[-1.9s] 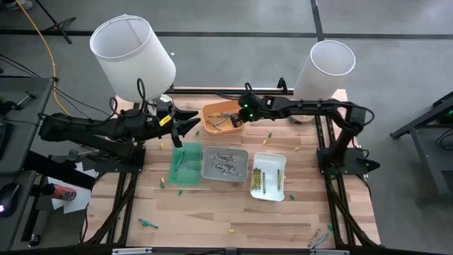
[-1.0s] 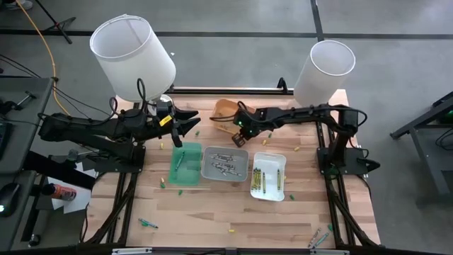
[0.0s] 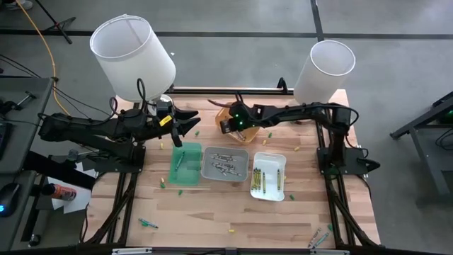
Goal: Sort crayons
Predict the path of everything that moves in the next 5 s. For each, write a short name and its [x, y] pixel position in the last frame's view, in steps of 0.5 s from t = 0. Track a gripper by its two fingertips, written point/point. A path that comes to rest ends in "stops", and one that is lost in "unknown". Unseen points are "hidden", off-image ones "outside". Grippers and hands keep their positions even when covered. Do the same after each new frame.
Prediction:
orange tray: [238, 123] [235, 126] [231, 129] stops
robot's left gripper: [198, 112]/[200, 118] [198, 112]/[200, 118] [198, 112]/[200, 118] [198, 112]/[200, 118] [198, 117]/[201, 123] [201, 125]/[202, 132] [174, 191]/[171, 199] [151, 220]/[147, 229] [153, 220]/[150, 228] [152, 221]/[151, 224] [160, 218]/[160, 219]
robot's right gripper: [228, 127]/[228, 127] [227, 130]/[227, 130] [223, 141]/[223, 141] [228, 125]/[228, 125] [255, 123]/[255, 123] [263, 128]/[263, 128] stops

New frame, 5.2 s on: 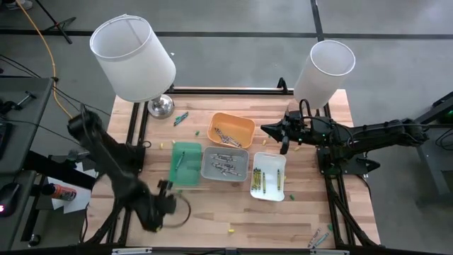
robot's left gripper: [170, 211]/[170, 211] [208, 144]/[208, 144] [218, 134]/[218, 134] [210, 136]/[210, 136] [184, 154]/[184, 154] [190, 163]/[190, 163] [181, 159]/[183, 161] [197, 135]/[200, 139] [204, 126]/[204, 131] stops
robot's right gripper: [261, 127]/[261, 127] [261, 127]/[261, 127] [258, 132]/[258, 132] [256, 131]/[256, 131] [256, 129]/[256, 129] [256, 127]/[256, 127] [256, 127]/[256, 127] [256, 126]/[256, 126] [258, 127]/[258, 127] [257, 127]/[257, 127] [258, 162]/[258, 162]

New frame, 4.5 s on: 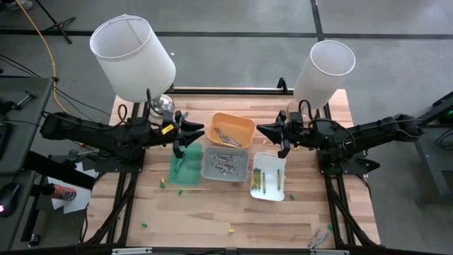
gray-brown crayon: [314, 238] [314, 238] [314, 238] [314, 238] [314, 238] [314, 238] [314, 238] [315, 239] [301, 234] [285, 229] [243, 175]
robot's right gripper: [257, 127]/[257, 127] [258, 162]/[258, 162] [296, 232]/[296, 232] [314, 246]/[317, 244] [308, 237]/[313, 236] [315, 237]/[320, 236] [309, 230]/[314, 228] [309, 226]/[311, 225] [310, 225]/[310, 225] [285, 221]/[285, 221] [243, 168]/[243, 168]

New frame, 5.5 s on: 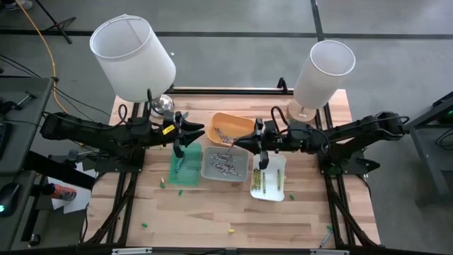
robot's left gripper: [204, 126]/[205, 131] [204, 126]/[205, 131] [204, 126]/[205, 131] [204, 126]/[205, 131] [204, 126]/[205, 131] [204, 125]/[204, 130] [203, 125]/[203, 131] [203, 126]/[204, 132] [203, 126]/[204, 132] [182, 118]/[186, 121] [177, 121]/[181, 124]
robot's right gripper: [235, 141]/[235, 141] [229, 130]/[229, 130] [229, 127]/[229, 127] [231, 130]/[231, 130] [229, 132]/[231, 130] [224, 134]/[228, 130] [244, 134]/[247, 128] [249, 135]/[250, 128] [249, 135]/[250, 128] [249, 130]/[251, 124] [249, 129]/[251, 123]

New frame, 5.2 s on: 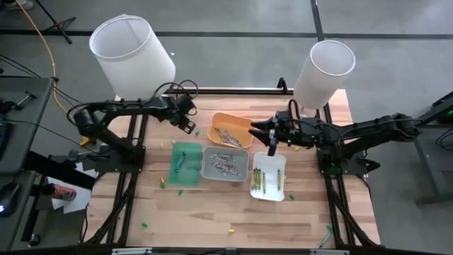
green crayon: hidden hidden hidden hidden hidden [199, 117] [202, 127] [205, 137] hidden hidden hidden
robot's left gripper: [179, 121]/[183, 124] [178, 121]/[182, 125] [181, 126]/[185, 129] [182, 131]/[183, 131] [189, 124]/[189, 124] [199, 120]/[199, 120] [206, 136]/[206, 136] [206, 139]/[206, 139] [182, 160]/[182, 160] [185, 169]/[185, 169] [184, 170]/[184, 170]
robot's right gripper: [249, 130]/[251, 124] [249, 131]/[251, 125] [249, 129]/[251, 124] [249, 129]/[251, 124] [249, 129]/[251, 124] [249, 131]/[251, 126] [251, 139]/[250, 131] [251, 137]/[251, 130] [250, 134]/[251, 127] [250, 132]/[251, 125] [247, 135]/[248, 128]

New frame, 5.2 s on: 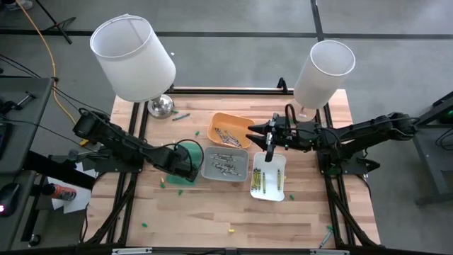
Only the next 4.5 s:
robot's left gripper: [183, 170]/[183, 170] [182, 168]/[184, 169] [183, 165]/[188, 168] [192, 121]/[193, 127] [191, 117]/[193, 124] [191, 112]/[193, 119] [198, 111]/[201, 116] [192, 117]/[195, 121] [186, 112]/[189, 116] [185, 115]/[188, 118]

